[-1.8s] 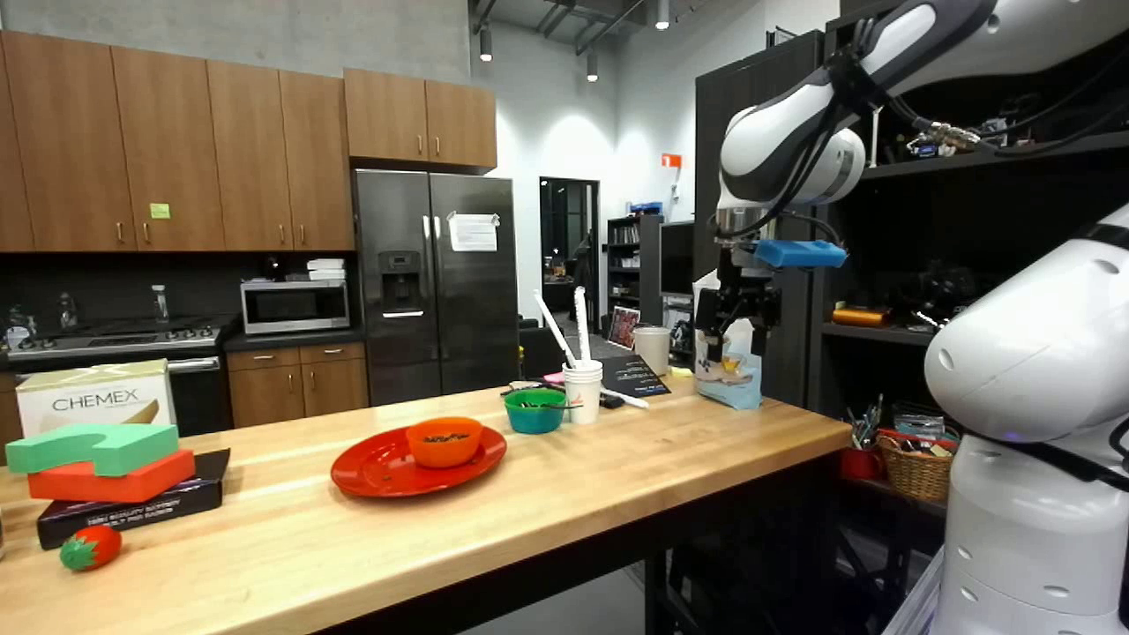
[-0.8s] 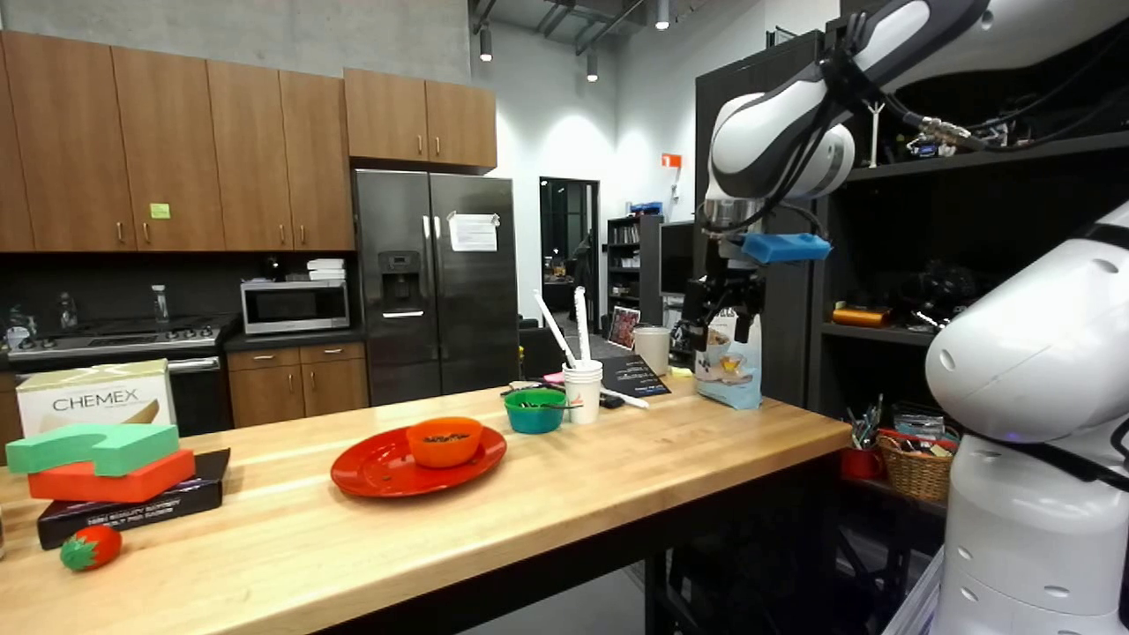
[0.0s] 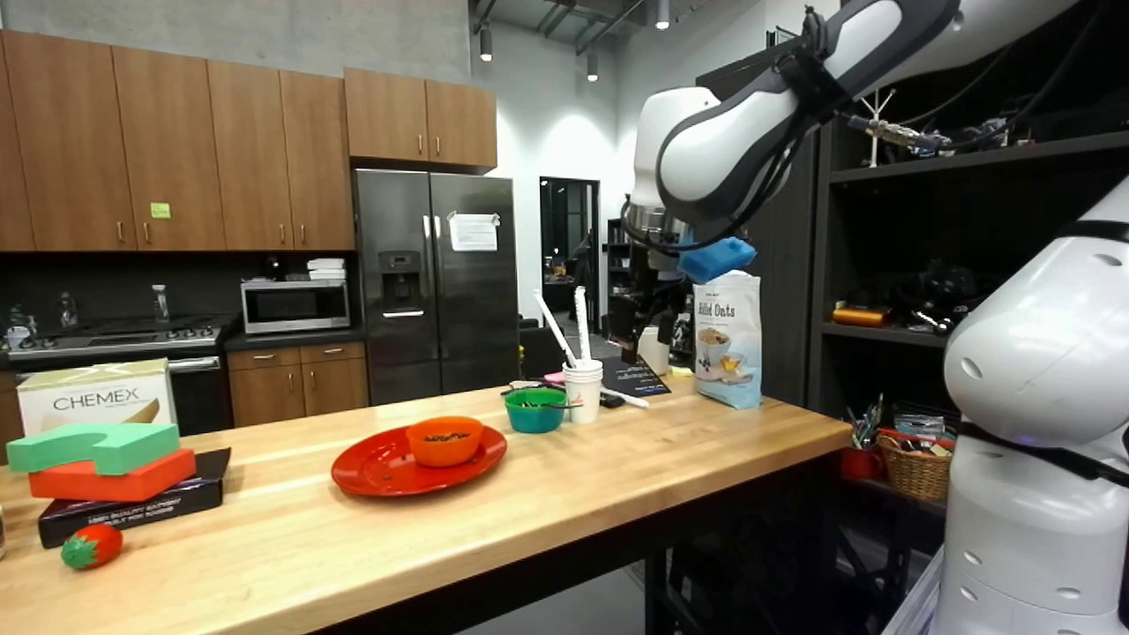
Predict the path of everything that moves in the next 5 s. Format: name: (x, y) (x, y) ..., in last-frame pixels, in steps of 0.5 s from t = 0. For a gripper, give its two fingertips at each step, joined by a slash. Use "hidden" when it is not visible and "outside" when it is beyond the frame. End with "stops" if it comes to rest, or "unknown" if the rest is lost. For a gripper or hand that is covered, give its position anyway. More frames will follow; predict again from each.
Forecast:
gripper: (657, 348)/(625, 367) (644, 352)/(612, 373) (647, 301)/(624, 312) (591, 304)/(570, 307) (589, 300)/(574, 308) (615, 309)/(598, 321) (628, 322)/(600, 330) (632, 332)/(598, 337) (627, 333)/(589, 336) (622, 329)/(585, 332) (620, 344)/(581, 348)

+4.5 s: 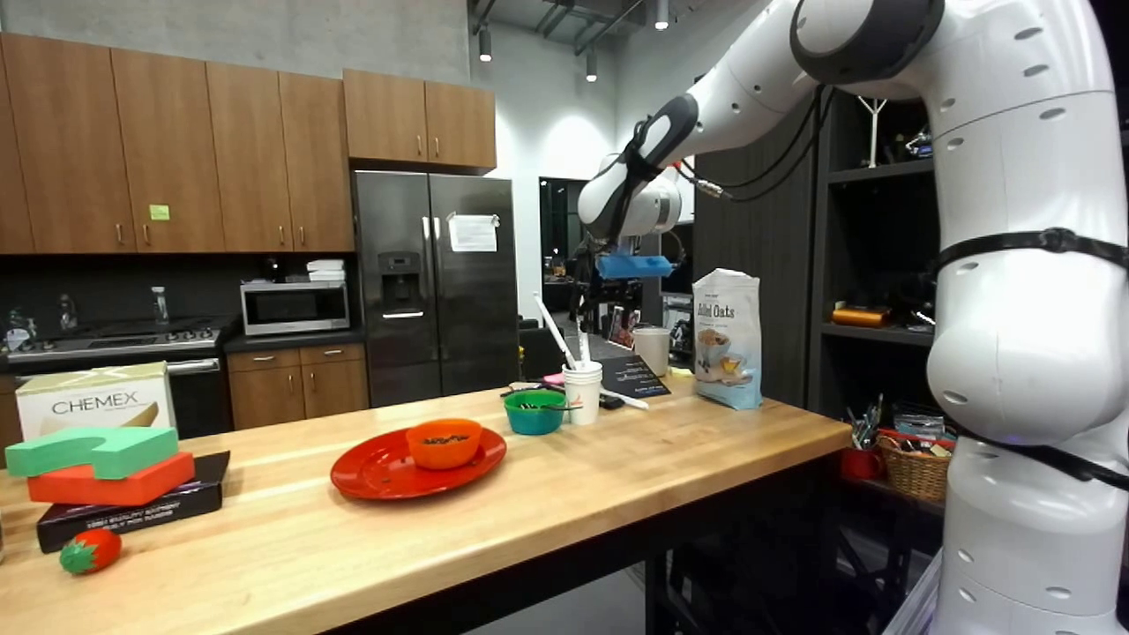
gripper: (622, 330)/(584, 333) (620, 344)/(581, 349) (620, 354)/(580, 360) (626, 366)/(585, 374) (630, 363)/(589, 371) (628, 360)/(587, 366) (627, 358)/(587, 363) (629, 354)/(590, 360) (618, 339)/(579, 344) (621, 336)/(582, 343) (625, 344)/(586, 353)

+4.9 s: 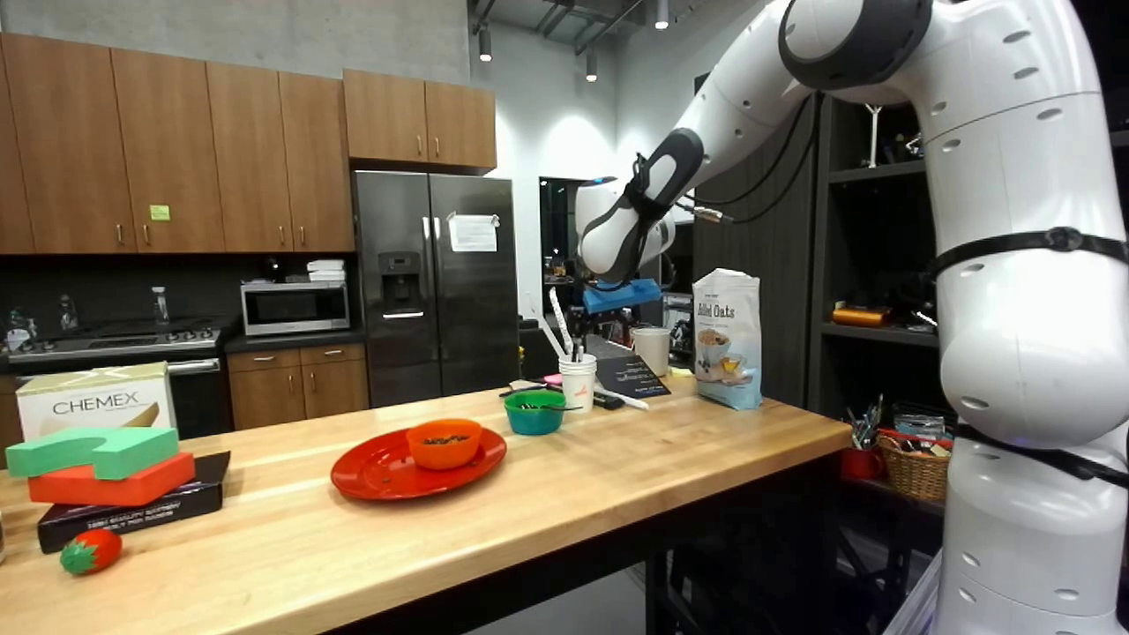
gripper: (624, 343)/(585, 351) (624, 342)/(586, 351) (611, 324)/(573, 334) (579, 305)/(540, 314) (581, 324)/(546, 335) (600, 348)/(570, 362) (591, 351)/(563, 363) (575, 343)/(545, 350) (571, 362)/(541, 367) (570, 375)/(539, 381) (567, 387)/(536, 394)

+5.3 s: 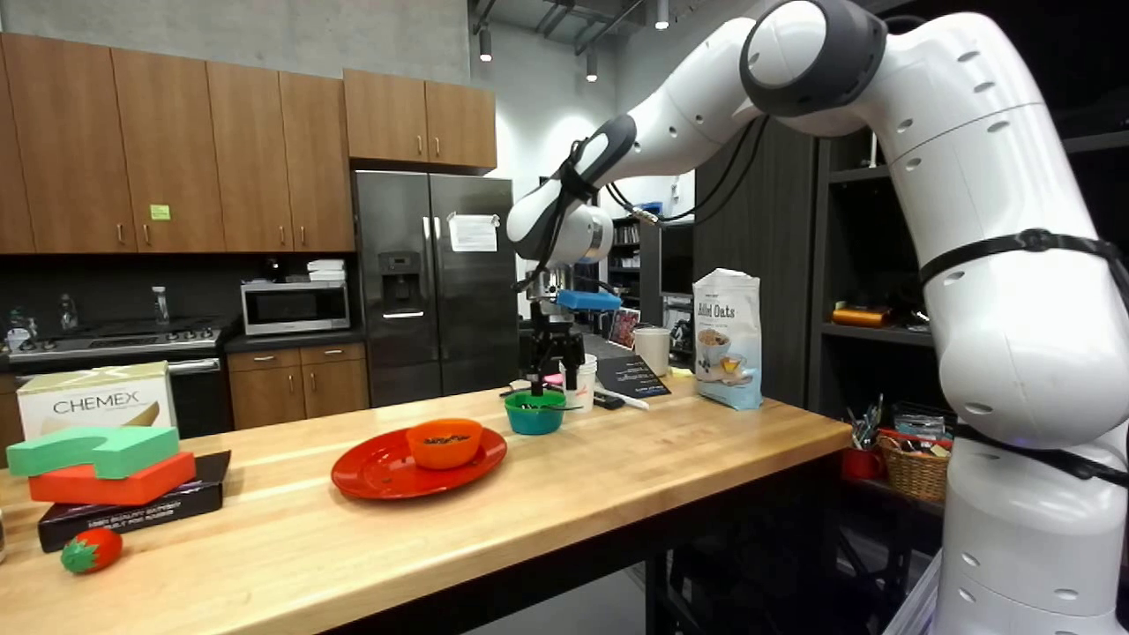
black spoon: (547, 406) (547, 406) (547, 406) (545, 406) (544, 406) (546, 394) (548, 380) (551, 363) (548, 347) (531, 338) (507, 334)
gripper: (570, 392)/(539, 397) (572, 393)/(539, 398) (572, 405)/(537, 409) (577, 415)/(543, 421) (568, 410)/(553, 414) (564, 407)/(554, 410) (569, 397)/(560, 399) (578, 355)/(570, 359) (574, 337)/(568, 342) (562, 327)/(557, 332) (536, 328)/(532, 331)

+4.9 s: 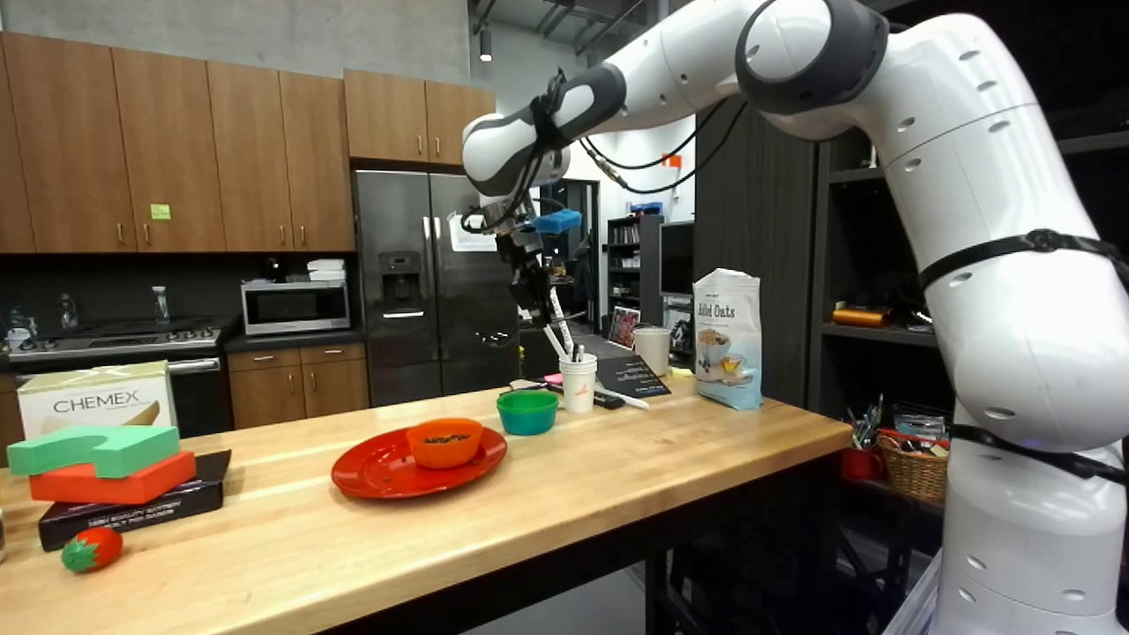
black spoon: (517, 332) (482, 339) (471, 346) (476, 345) (492, 344) (486, 351) (468, 373) (472, 389) (476, 382) (475, 372) (475, 371)
gripper: (546, 325)/(541, 329) (511, 336)/(506, 338) (500, 342)/(495, 344) (506, 344)/(502, 347) (526, 339)/(522, 342) (525, 343)/(521, 346) (501, 369)/(497, 371) (506, 384)/(502, 386) (509, 373)/(508, 377) (504, 356)/(504, 362) (505, 357)/(505, 363)

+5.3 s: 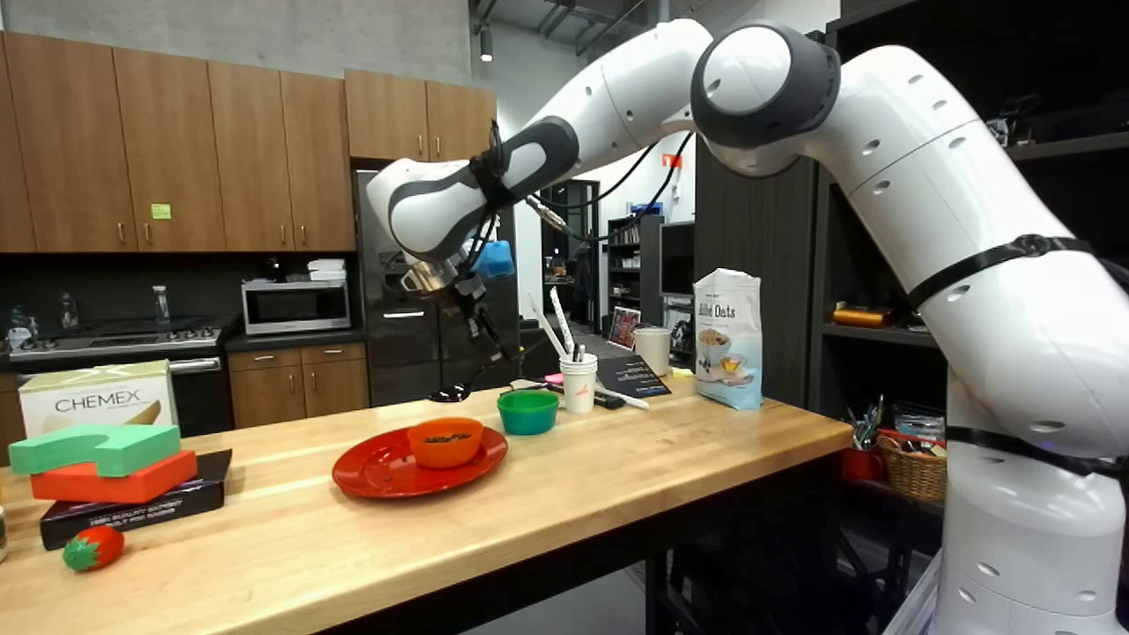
black spoon: (476, 374) (484, 372) (518, 356) (534, 337) (514, 347) (492, 355) (482, 356) (480, 362) (477, 374) (478, 387) (480, 399)
gripper: (505, 362)/(505, 368) (505, 363)/(505, 369) (545, 337)/(546, 345) (553, 309)/(556, 317) (542, 320)/(544, 329) (502, 337)/(506, 345) (500, 337)/(503, 345) (500, 339)/(503, 347) (494, 354)/(498, 363) (491, 368)/(495, 376) (494, 376)/(500, 382)

